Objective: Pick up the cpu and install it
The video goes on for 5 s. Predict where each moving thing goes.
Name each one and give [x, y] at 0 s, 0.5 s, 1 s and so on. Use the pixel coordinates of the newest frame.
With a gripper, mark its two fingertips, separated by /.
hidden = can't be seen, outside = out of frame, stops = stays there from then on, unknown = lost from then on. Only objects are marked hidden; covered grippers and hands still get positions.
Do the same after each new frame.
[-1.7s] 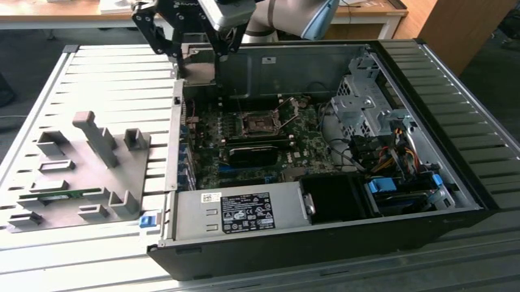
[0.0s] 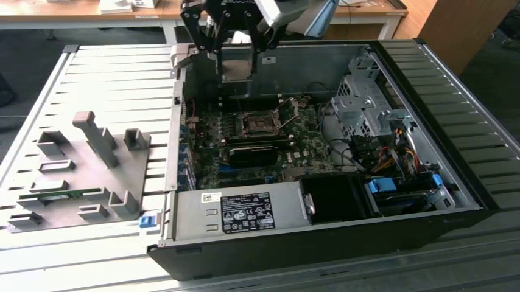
square silver CPU: [236, 71] [242, 68] [246, 65] [249, 63] [255, 62] [260, 62] [265, 61] [269, 60] stops
gripper: [250, 78]/[222, 79] [256, 74]/[229, 75] [260, 71]/[232, 72] [263, 68]/[237, 70] [268, 67]/[241, 68] [273, 66]/[247, 67] [277, 66]/[251, 67] [281, 65]/[255, 67] stops

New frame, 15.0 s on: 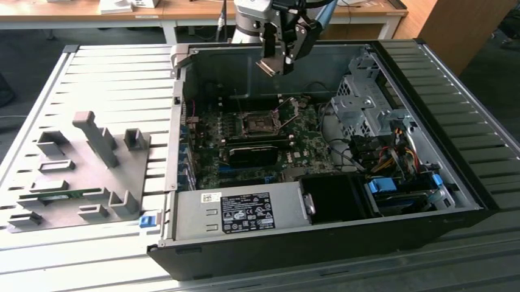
square silver CPU: [274, 65] [273, 67] [273, 70] [273, 71] [273, 71] [272, 72] stops
gripper: [285, 78]/[270, 64] [284, 81]/[269, 66] [283, 83]/[270, 68] [283, 85]/[271, 69] [282, 85]/[272, 69] [282, 86]/[273, 70] [281, 86]/[273, 70] [280, 86]/[273, 70] stops

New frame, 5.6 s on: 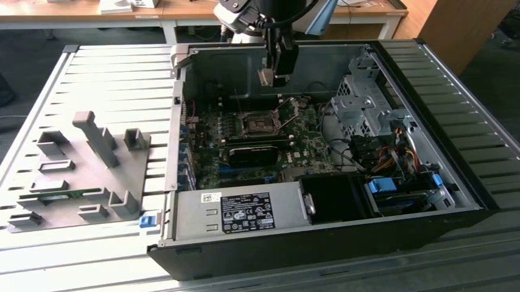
square silver CPU: [271, 77] [271, 79] [271, 80] [271, 82] [271, 82] [270, 83] [270, 84] [269, 86] [268, 87] [268, 88] [267, 91]
gripper: [278, 91]/[273, 75] [278, 92]/[273, 76] [278, 94]/[273, 77] [278, 96]/[273, 79] [277, 97]/[272, 81] [277, 98]/[272, 82] [276, 97]/[271, 81] [275, 99]/[271, 84] [275, 101]/[270, 85] [274, 101]/[269, 85] [272, 104]/[268, 88]

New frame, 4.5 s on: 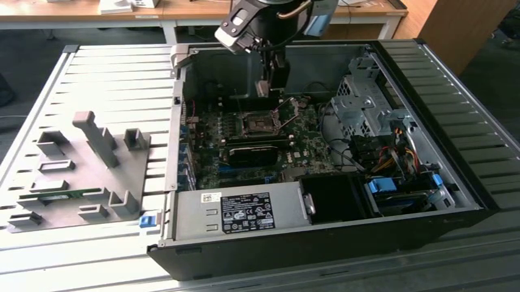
square silver CPU: [268, 88] [267, 91] [266, 93] [266, 94] [266, 97] [265, 98] [265, 100] [264, 102] [264, 104] stops
gripper: [274, 101]/[269, 85] [272, 104]/[268, 88] [271, 105]/[267, 90] [271, 107]/[267, 91] [271, 109]/[267, 94] [271, 110]/[267, 95] [271, 112]/[266, 97] [270, 114]/[266, 99] [270, 116]/[266, 101] stops

